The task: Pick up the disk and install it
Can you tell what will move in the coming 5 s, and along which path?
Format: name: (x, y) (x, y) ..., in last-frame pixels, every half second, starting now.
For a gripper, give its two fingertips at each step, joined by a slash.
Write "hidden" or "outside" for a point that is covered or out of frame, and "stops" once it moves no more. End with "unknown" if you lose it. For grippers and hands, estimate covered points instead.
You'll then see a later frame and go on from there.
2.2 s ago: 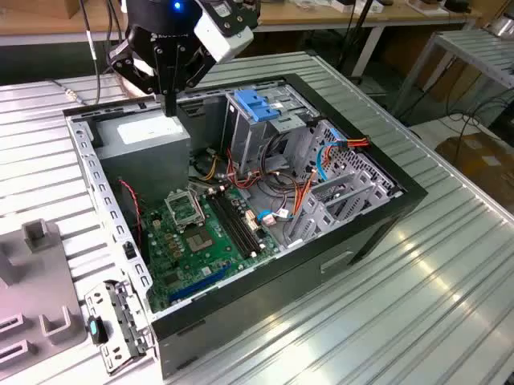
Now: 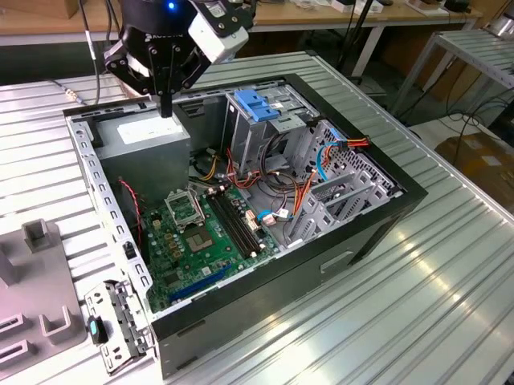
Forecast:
gripper: (169, 115)/(169, 115) (166, 116)/(165, 116) (164, 116)/(164, 117) (161, 117)/(160, 117) (157, 118)/(156, 118) (154, 118)/(154, 119) (152, 119)/(152, 119) (150, 119)/(149, 119) (147, 120)/(146, 120) (144, 121)/(143, 121) (142, 121)/(141, 121)

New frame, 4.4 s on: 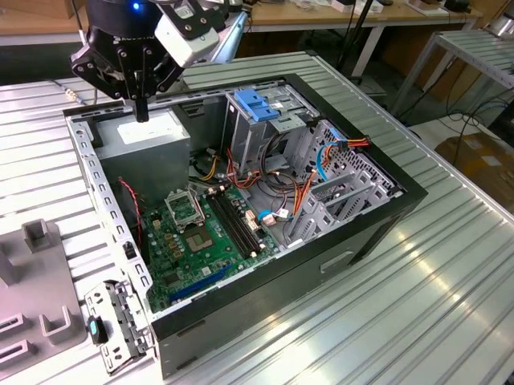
gripper: (144, 121)/(144, 121) (142, 121)/(142, 121) (140, 121)/(140, 121) (138, 122)/(138, 122) (136, 122)/(136, 122) (134, 123)/(133, 123) (132, 123)/(131, 123) (130, 123)/(130, 124) (129, 124)/(128, 124) stops

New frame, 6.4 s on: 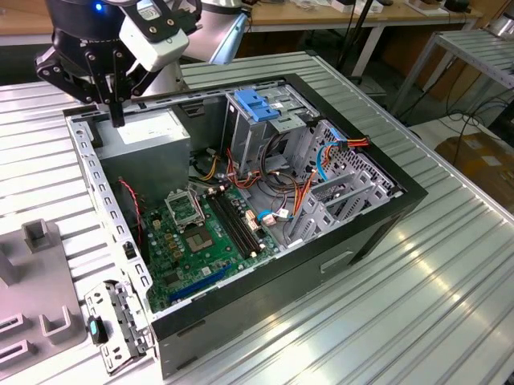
gripper: (120, 126)/(120, 126) (118, 126)/(118, 126) (117, 126)/(116, 126) (115, 127)/(115, 127) (114, 127)/(113, 127) (112, 127)/(112, 127) (111, 128)/(110, 128) (110, 128)/(109, 128) (108, 128)/(107, 128) (105, 129)/(105, 129) (92, 130)/(92, 130)

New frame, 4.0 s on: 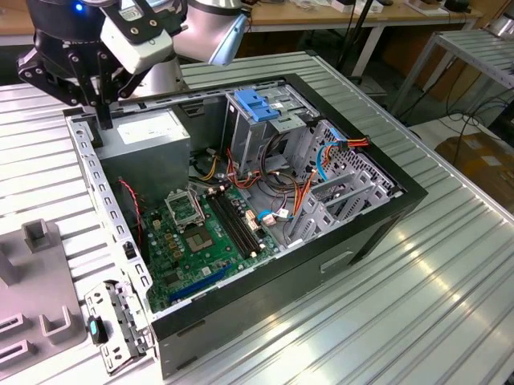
gripper: (108, 128)/(107, 128) (105, 129)/(105, 129) (92, 130)/(92, 130) (77, 132)/(77, 132) (68, 133)/(68, 133) (68, 133)/(67, 133) (63, 134)/(63, 134) (54, 136)/(53, 136) (33, 139)/(33, 139) (29, 138)/(28, 139) (28, 137)/(28, 138)

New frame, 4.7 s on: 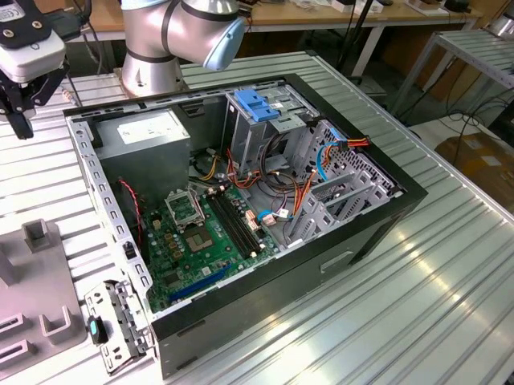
gripper: (29, 138)/(28, 138) (27, 137)/(27, 137) (18, 136)/(17, 136) (4, 138)/(3, 138) outside outside outside outside outside outside outside

